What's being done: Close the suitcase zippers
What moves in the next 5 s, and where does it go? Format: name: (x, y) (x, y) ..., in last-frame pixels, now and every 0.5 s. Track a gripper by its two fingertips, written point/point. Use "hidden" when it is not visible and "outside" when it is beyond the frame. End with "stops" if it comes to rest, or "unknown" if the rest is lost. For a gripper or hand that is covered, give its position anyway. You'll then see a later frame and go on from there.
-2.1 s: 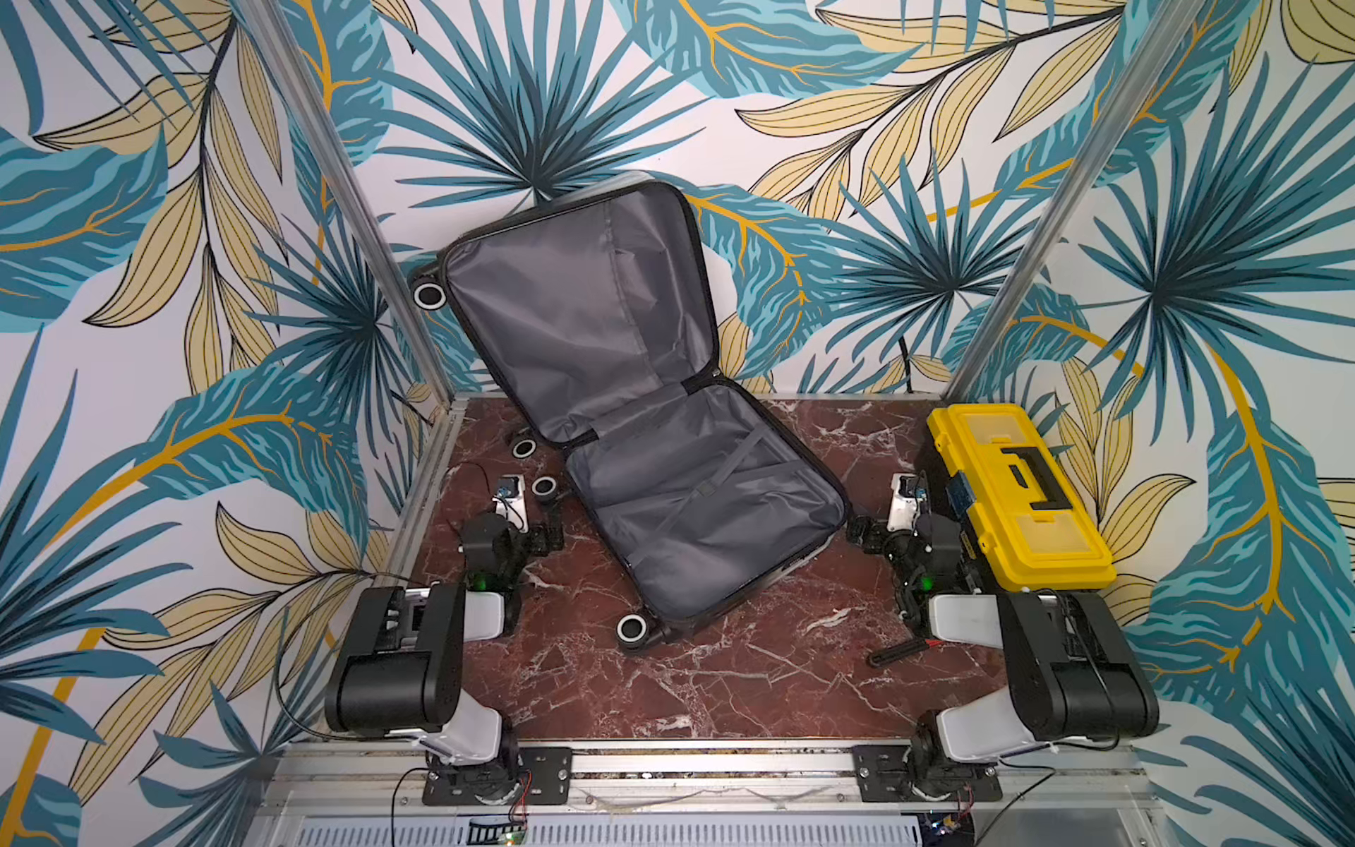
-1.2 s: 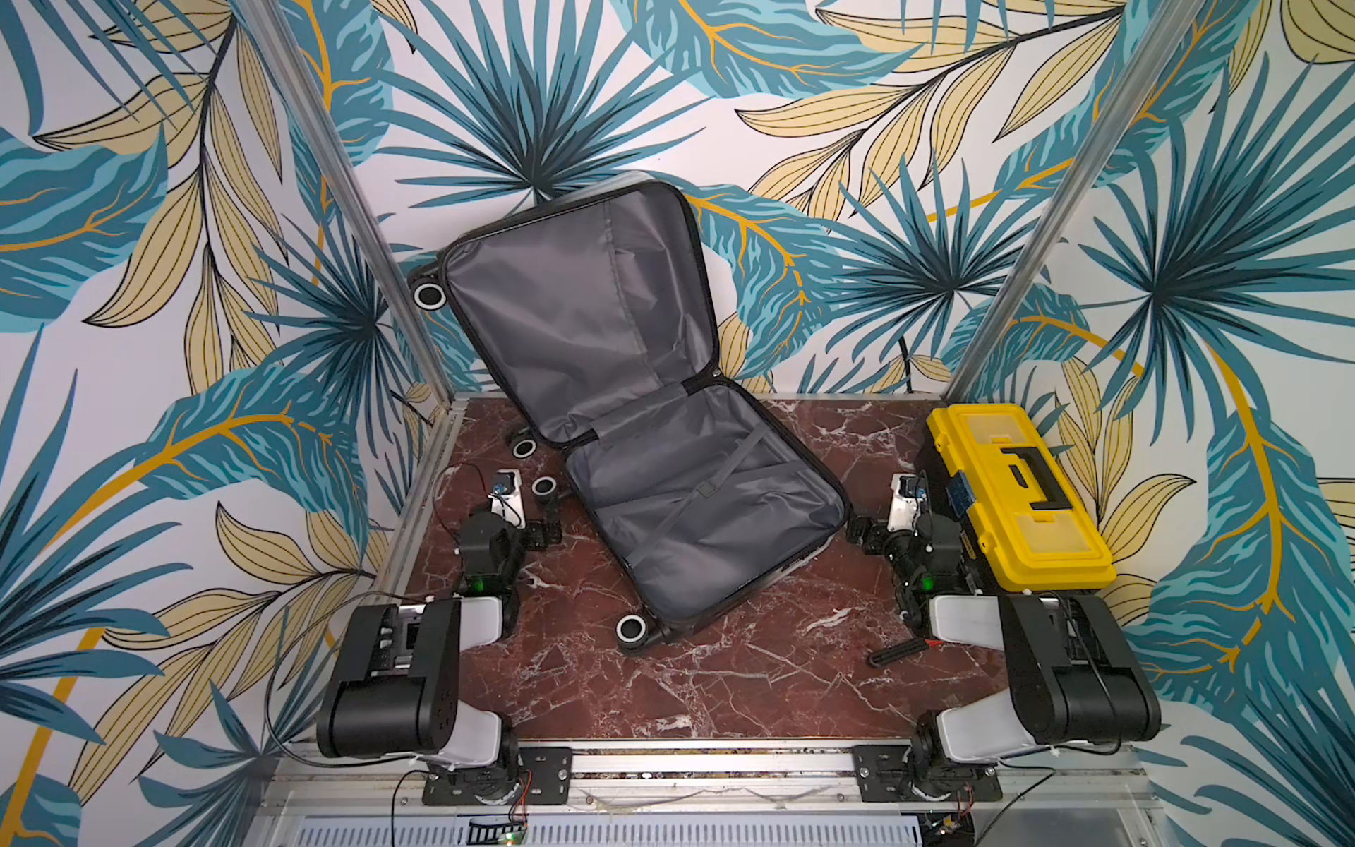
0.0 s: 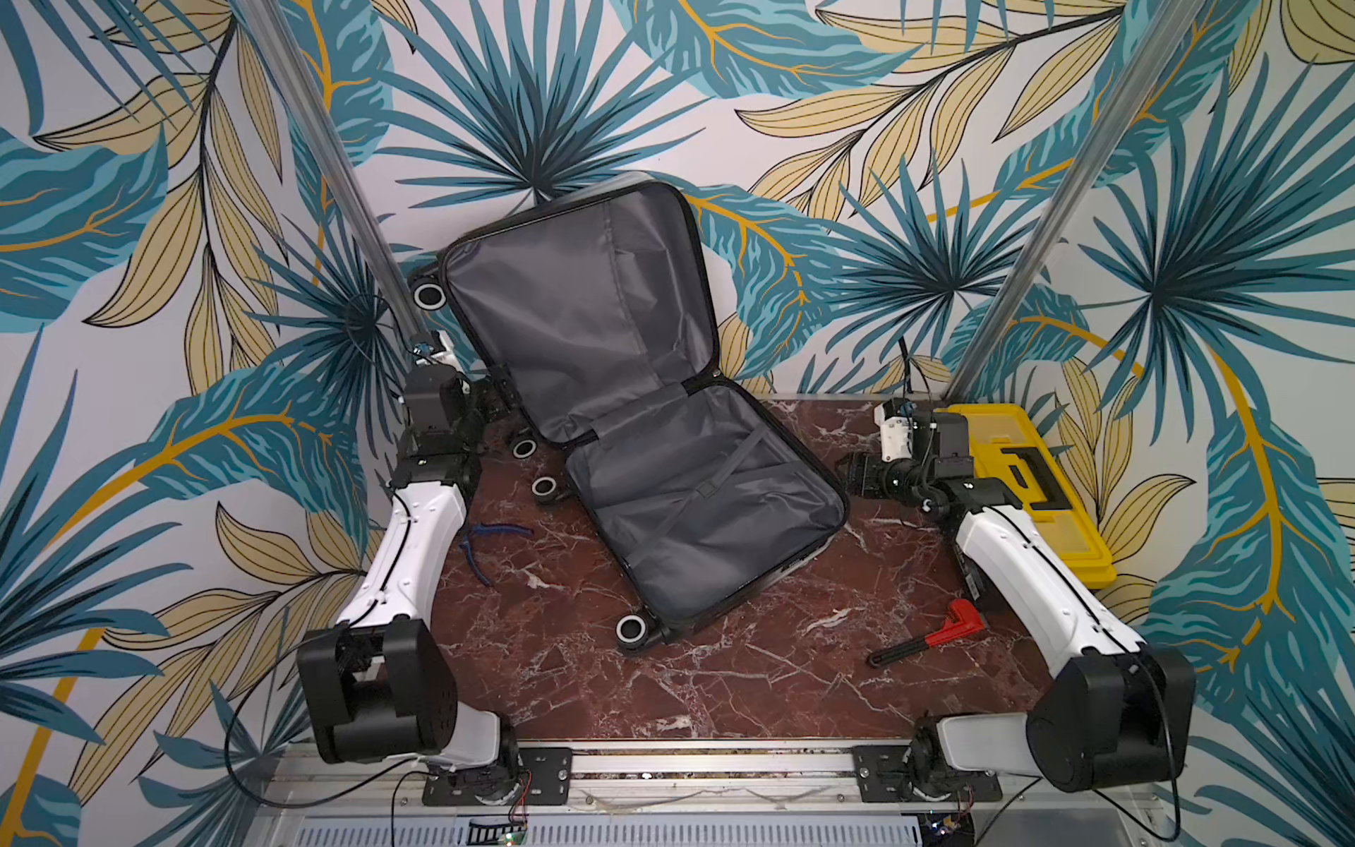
black and white space suitcase: (635, 409) (635, 409) (640, 410) (655, 415) (665, 435) (670, 454) (673, 471) stops
left gripper: (514, 407)/(500, 377) (508, 386)/(495, 362) (512, 380)/(502, 359) (528, 389)/(522, 370) (539, 423)/(531, 403) (557, 480)/(548, 456) (571, 566)/(559, 536) (560, 554)/(536, 520) (546, 521)/(516, 488) (557, 526)/(540, 496) (561, 524)/(549, 498)
right gripper: (834, 487)/(838, 455) (823, 481)/(824, 455) (816, 486)/(814, 467) (813, 507)/(811, 488) (805, 513)/(803, 491) (806, 516)/(805, 492) (820, 523)/(823, 497) (827, 490)/(831, 459) (807, 469)/(809, 443) (801, 489)/(802, 469) (800, 500)/(800, 481)

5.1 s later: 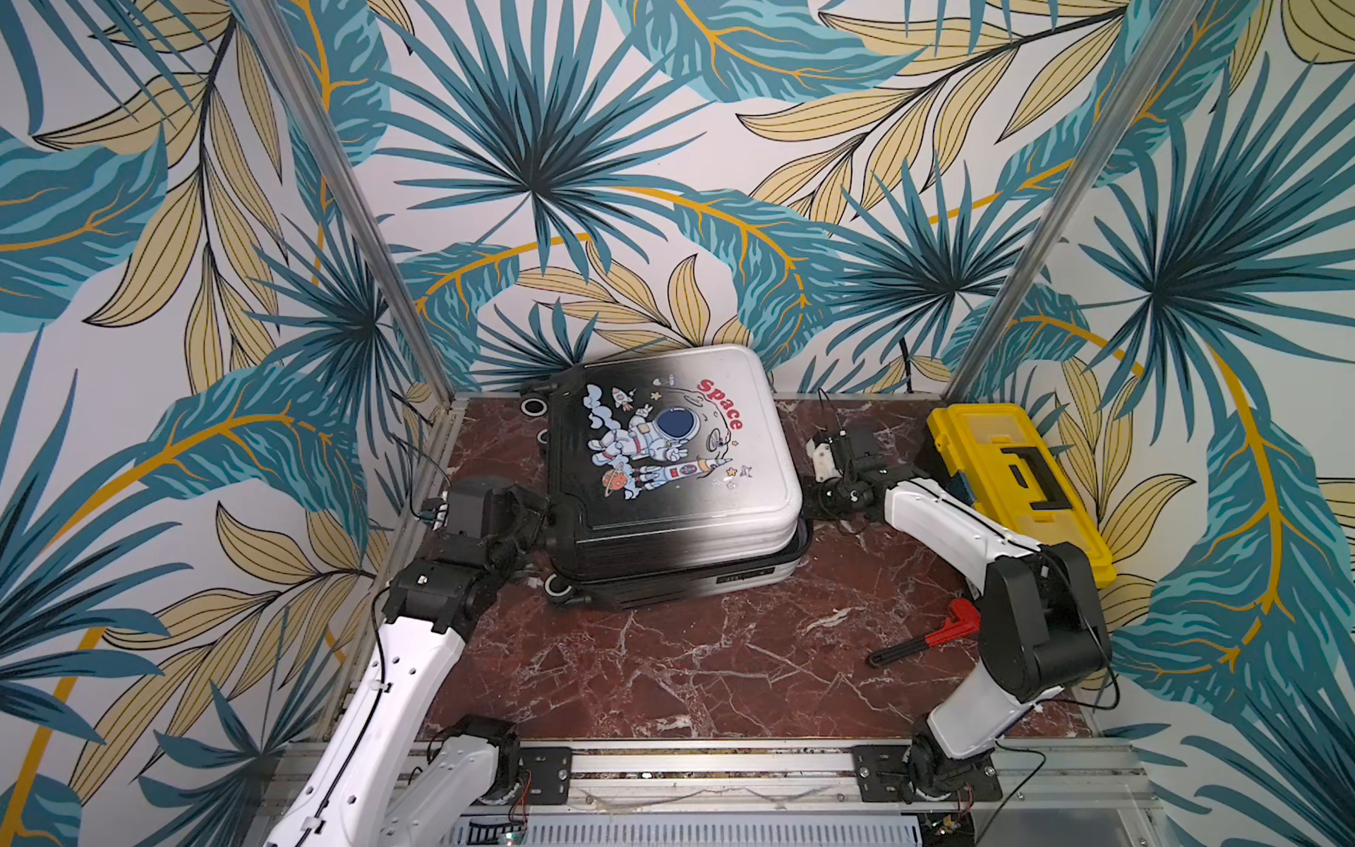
black and white space suitcase: (671, 474) (688, 481) (700, 483) (700, 483) (699, 485) (699, 485) (699, 486) (696, 492) (689, 497) (685, 494) (680, 489)
left gripper: (561, 523)/(550, 498) (571, 488)/(562, 462) (578, 443)/(569, 414) (578, 479)/(563, 448) (588, 540)/(562, 511) (614, 548)/(595, 526) (613, 535)/(596, 514) (590, 524)/(579, 503) (573, 506)/(566, 486) (564, 484)/(560, 465) (557, 469)/(555, 452)
right gripper: (800, 502)/(800, 483) (789, 545)/(790, 529) (752, 562)/(758, 547) (774, 568)/(784, 546) (807, 555)/(819, 520) (827, 508)/(835, 472) (837, 488)/(843, 453) (845, 479)/(848, 451) (843, 497)/(842, 482) (839, 543)/(837, 526) (819, 546)/(818, 533)

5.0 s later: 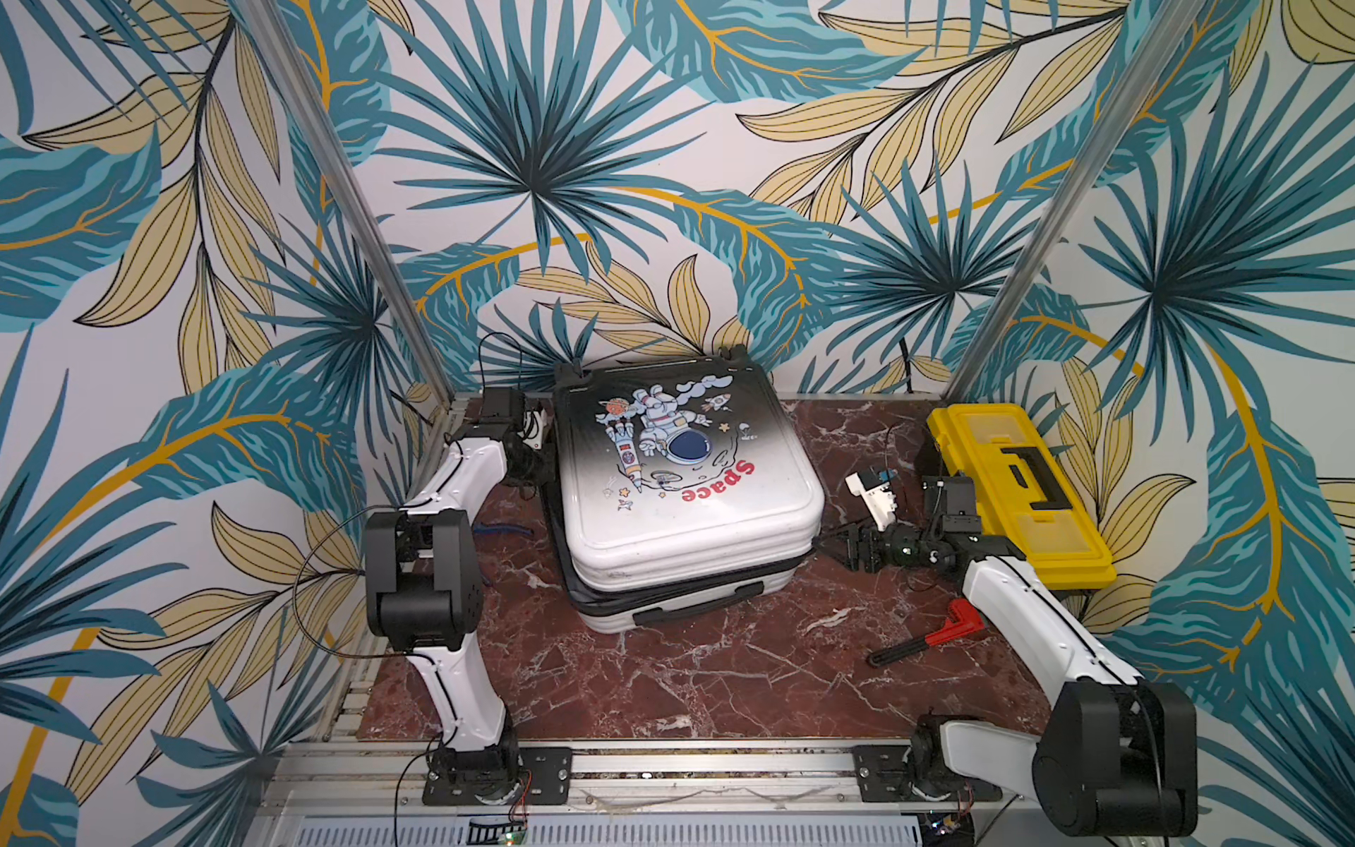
black and white space suitcase: (680, 489) (682, 489) (682, 489) (678, 488) (668, 484) (664, 483) (659, 482) (656, 478) stops
left gripper: (557, 468)/(555, 451) (560, 481)/(557, 464) (561, 515)/(557, 495) (557, 518)/(553, 501) (542, 509)/(543, 490) (537, 505)/(539, 486) (532, 498)/(535, 480) (529, 487)/(533, 470) stops
right gripper: (817, 546)/(817, 534) (827, 552)/(828, 541) (830, 559)/(832, 553) (816, 568)/(818, 561) (796, 573)/(798, 564) (782, 569)/(784, 561) (779, 567)/(781, 558) (775, 577)/(777, 567) (766, 601)/(768, 593) (755, 582)/(759, 574) (756, 576)/(759, 569)

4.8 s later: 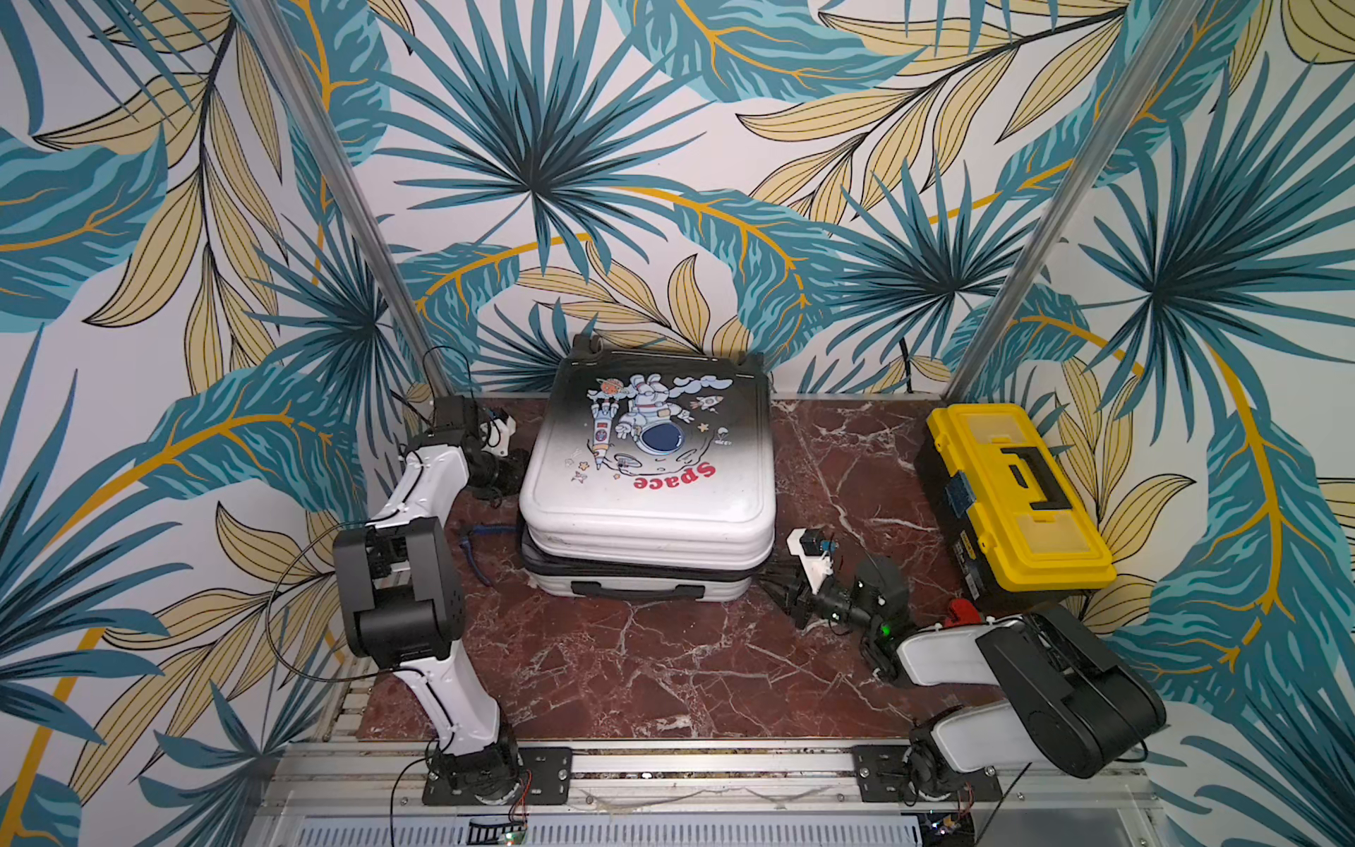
black and white space suitcase: (650, 474) (650, 472) (650, 472) (650, 480) (650, 493) (652, 497) (654, 498) (682, 498) (706, 498) stops
left gripper: (525, 481)/(529, 464) (525, 481)/(529, 464) (525, 485)/(529, 468) (521, 489)/(527, 472) (519, 491)/(525, 474) (519, 493)/(525, 476) (519, 499)/(527, 482) (552, 514)/(551, 495) (584, 532)/(582, 515) stops
right gripper: (754, 578)/(758, 570) (758, 574)/(760, 567) (756, 570)/(758, 563) (756, 591)/(760, 583) (746, 613)/(750, 604) (729, 628)/(734, 619) (710, 627)/(715, 618) (701, 609)/(706, 601) (661, 614)/(666, 605) (635, 614)/(639, 606) (629, 607)/(633, 599)

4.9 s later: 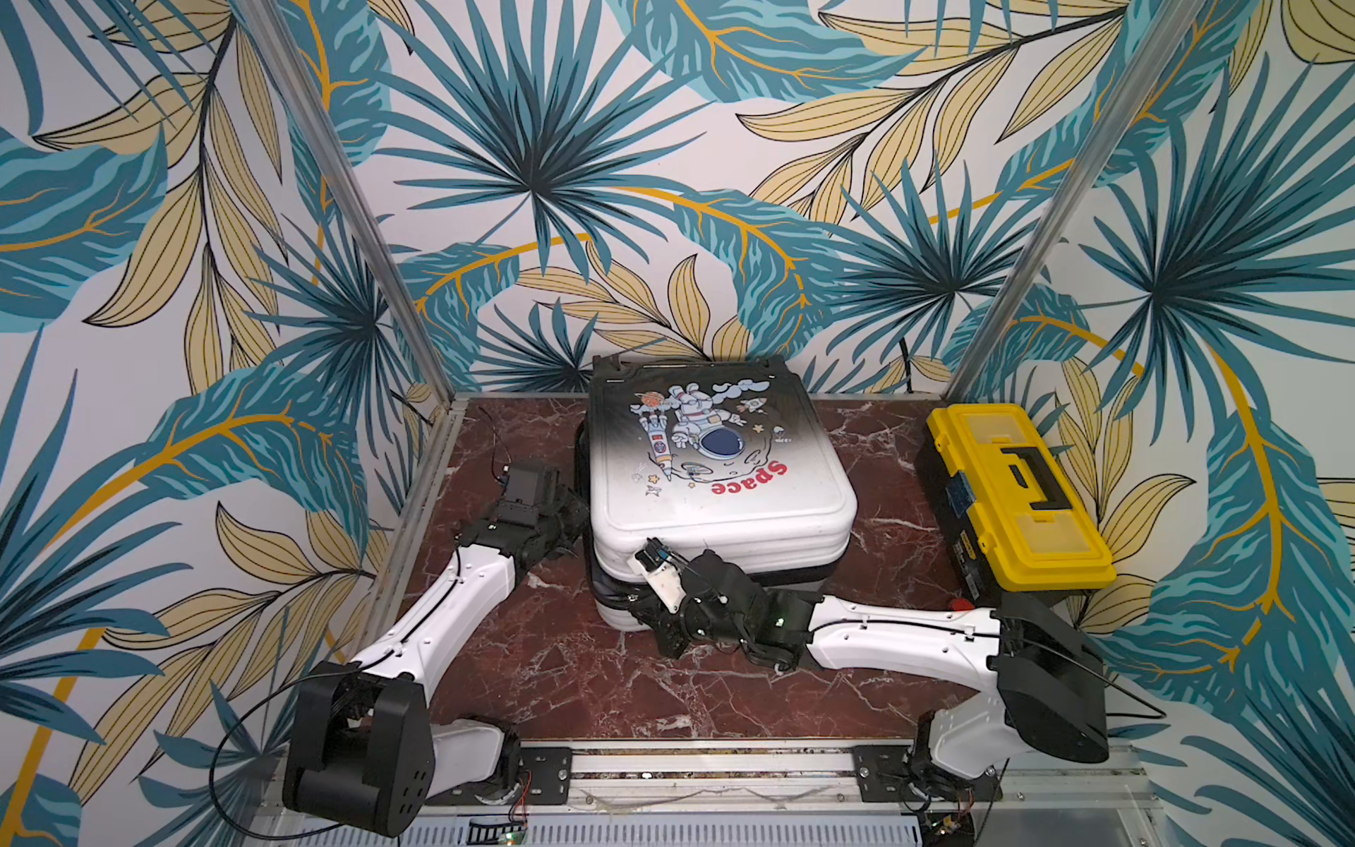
black and white space suitcase: (711, 491) (722, 493) (730, 493) (732, 495) (734, 497) (739, 498) (745, 498) (747, 499) (727, 509) (712, 493) (695, 467)
left gripper: (591, 525)/(589, 508) (610, 543)/(604, 524) (618, 561)/(612, 544) (623, 560)/(616, 541) (625, 558)/(619, 539) (624, 536)/(620, 518) (622, 502)/(618, 485) (619, 483)/(614, 467) (598, 513)/(592, 496) (623, 548)/(615, 532) (687, 555)/(675, 538)
right gripper: (625, 606)/(629, 597) (658, 616)/(662, 608) (684, 616)/(688, 608) (670, 618)/(675, 609) (661, 618)/(665, 610) (666, 619)/(671, 611) (680, 620)/(684, 612) (703, 637)/(717, 625) (761, 615)/(753, 579) (791, 536)/(781, 501) (790, 481)/(777, 453)

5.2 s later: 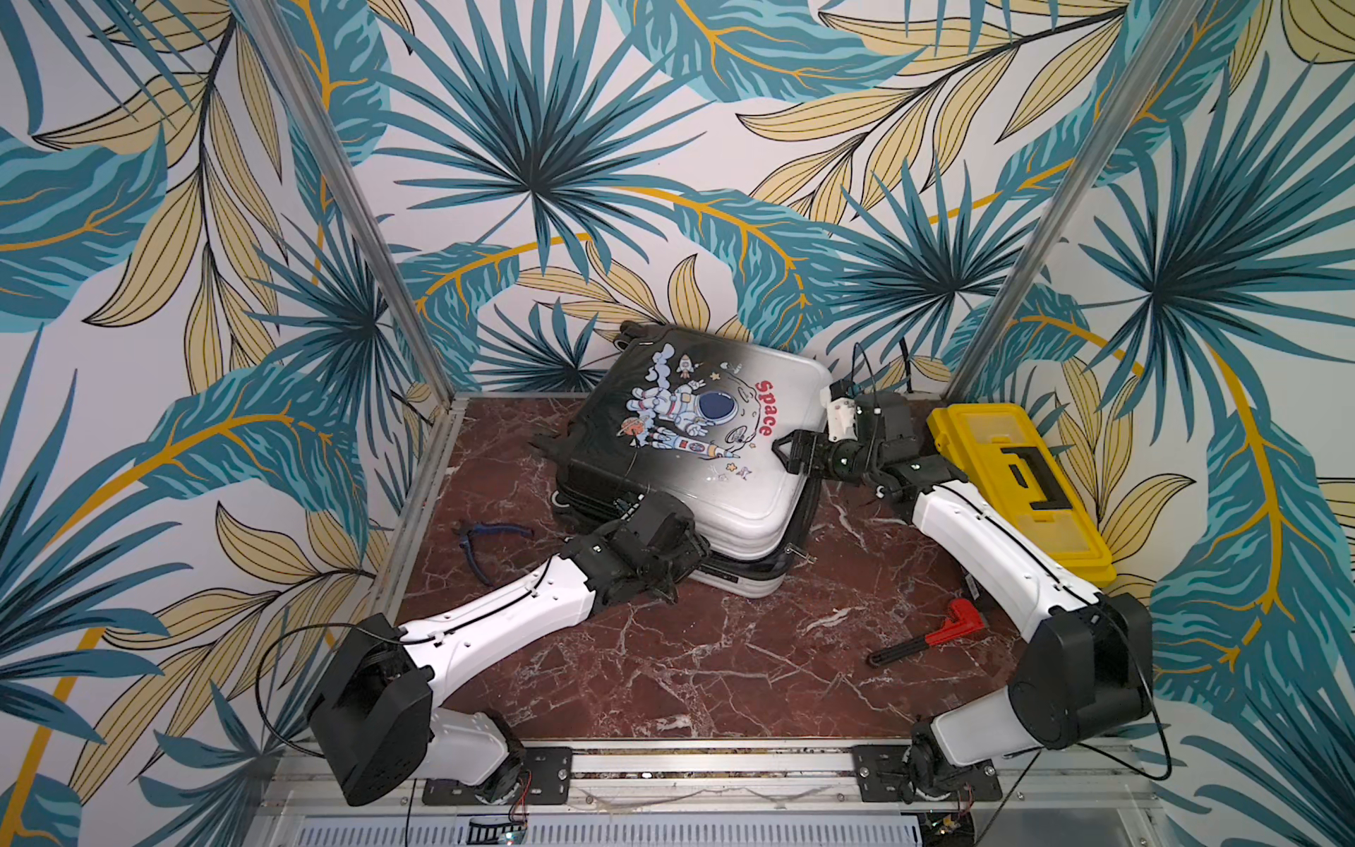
black and white space suitcase: (688, 457) (688, 457) (688, 457) (688, 457) (692, 453) (703, 449) (714, 444) (720, 442) stops
left gripper: (711, 553)/(699, 536) (626, 508)/(617, 491) (573, 465)/(569, 448) (561, 461)/(559, 444) (565, 461)/(563, 444) (582, 474)/(579, 456) (598, 487)/(594, 469) (605, 492)/(601, 473) (603, 486)/(600, 467) stops
right gripper: (788, 470)/(771, 443) (798, 505)/(781, 484) (803, 529)/(786, 514) (807, 534)/(790, 519) (808, 536)/(791, 521) (820, 538)/(804, 523) (833, 539)/(816, 524) (841, 540)/(824, 525) (852, 549)/(835, 534) (864, 552)/(847, 537) (872, 538)/(857, 525)

